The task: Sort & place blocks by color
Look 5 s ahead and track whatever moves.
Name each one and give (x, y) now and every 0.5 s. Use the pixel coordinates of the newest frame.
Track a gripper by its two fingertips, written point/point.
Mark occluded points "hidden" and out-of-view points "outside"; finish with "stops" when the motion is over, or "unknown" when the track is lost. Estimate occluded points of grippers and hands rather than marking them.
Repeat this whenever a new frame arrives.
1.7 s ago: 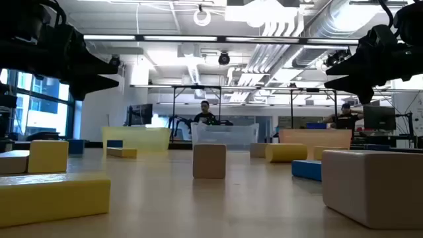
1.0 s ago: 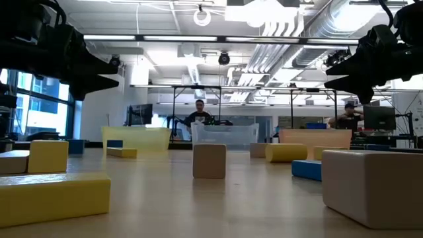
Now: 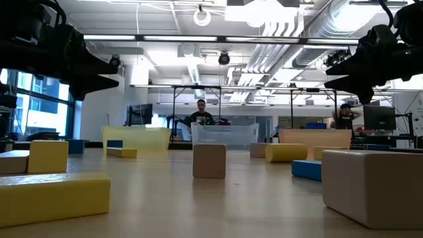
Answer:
robot's left gripper: (122, 85)/(122, 74) (122, 85)/(122, 74) (122, 85)/(122, 74) (122, 85)/(122, 73) (123, 72)/(125, 54) (120, 41)/(120, 21) (130, 55)/(138, 43) (125, 79)/(135, 73) (122, 104)/(132, 102) (115, 120)/(126, 119) (111, 134)/(122, 136)

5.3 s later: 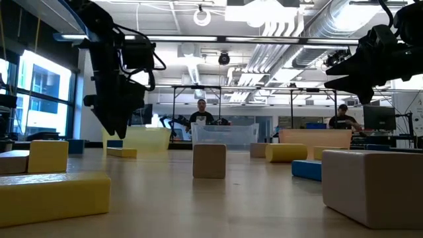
small blue block: (115, 147) (115, 147) (115, 147) (115, 147) (123, 132) (146, 97) (148, 90) (136, 114) (134, 131) (134, 142) (134, 144)
robot's left gripper: (113, 135)/(124, 138) (111, 139)/(121, 142) (113, 146)/(122, 149) (116, 147)/(120, 148) (126, 132)/(130, 132) (148, 95)/(153, 92) (146, 89)/(151, 87) (132, 118)/(138, 117) (130, 128)/(137, 128) (129, 128)/(140, 127) (145, 118)/(156, 114)

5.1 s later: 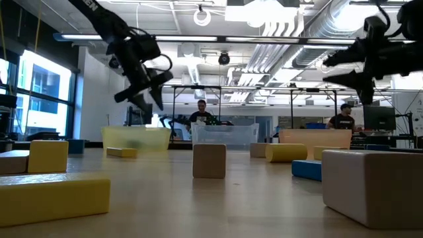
tan block: (258, 150) (258, 150) (258, 150) (258, 150) (258, 150) (258, 150) (258, 150) (258, 150) (258, 150) (258, 150) (252, 136)
robot's left gripper: (150, 113)/(161, 109) (164, 86)/(173, 82) (155, 66)/(163, 60) (141, 67)/(149, 63) stops
robot's right gripper: (322, 63)/(322, 77) (330, 16)/(325, 33) (312, 23)/(311, 38) (289, 46)/(291, 57) (268, 72)/(269, 82) (266, 113)/(260, 116) (262, 139)/(255, 136) (263, 148)/(256, 144) (262, 148)/(255, 145) (260, 152)/(256, 151) (256, 142)/(256, 143)

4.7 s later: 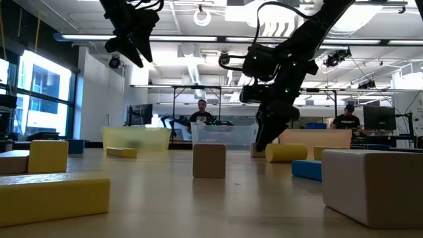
tan block: (258, 150) (248, 126) (239, 88) (265, 90) (293, 104) (301, 124) (301, 134) (301, 136) hidden hidden hidden
robot's left gripper: (142, 67)/(150, 62) (144, 66)/(151, 62) (146, 65)/(152, 61) (146, 65)/(152, 61) (147, 65)/(155, 60) (147, 65)/(155, 60) (146, 65)/(155, 60) (146, 65)/(155, 60) (145, 65)/(154, 61) (145, 69)/(153, 63) (146, 83)/(148, 80)
robot's right gripper: (259, 152)/(257, 151) (244, 125)/(245, 126) (238, 89)/(240, 89) (265, 93)/(267, 92) (291, 107)/(294, 107) (299, 126)/(303, 126) (301, 139)/(304, 139) (301, 140)/(305, 139) (303, 140)/(308, 138) (293, 120)/(299, 119) (278, 92)/(284, 93)

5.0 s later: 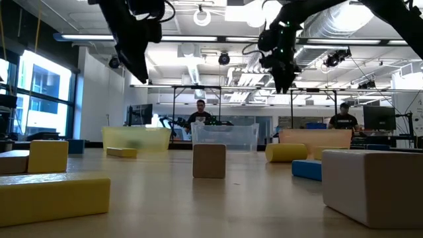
flat yellow block: (122, 153) (122, 153) (122, 153) (122, 153) (122, 153) (123, 153) (133, 141) (164, 124) (195, 107) (219, 99) (219, 122)
robot's left gripper: (146, 83)/(148, 80) (150, 107)/(141, 106) (140, 130)/(123, 128) (138, 143)/(121, 141) (132, 154)/(115, 154) (128, 155)/(119, 156) (139, 143)/(133, 143) (186, 103)/(185, 104) (214, 74)/(217, 74) (216, 100)/(218, 100) (213, 125)/(215, 126)
robot's right gripper: (278, 92)/(284, 93) (276, 81)/(282, 82) (272, 80)/(279, 81) (272, 80)/(278, 81) (272, 80)/(278, 81) (271, 80)/(278, 81) (271, 80)/(278, 81) (270, 79)/(276, 81) (266, 78)/(274, 81) (263, 78)/(273, 81) (259, 77)/(269, 79)

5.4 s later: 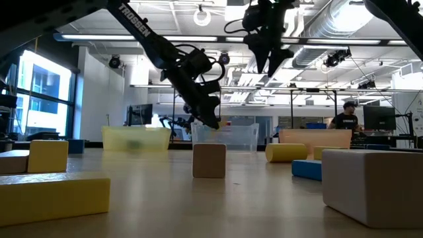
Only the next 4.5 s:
robot's left gripper: (212, 125)/(216, 126) (209, 115)/(214, 115) (199, 79)/(203, 78) (192, 82)/(196, 80) (196, 83)/(199, 80) stops
robot's right gripper: (260, 74)/(269, 77) (256, 60)/(264, 65) (265, 63)/(273, 66) (311, 78)/(321, 79) (333, 99)/(347, 100) (341, 128)/(356, 127) (340, 142)/(354, 140) (353, 160)/(365, 155) (356, 163)/(366, 162) (350, 157)/(355, 156)

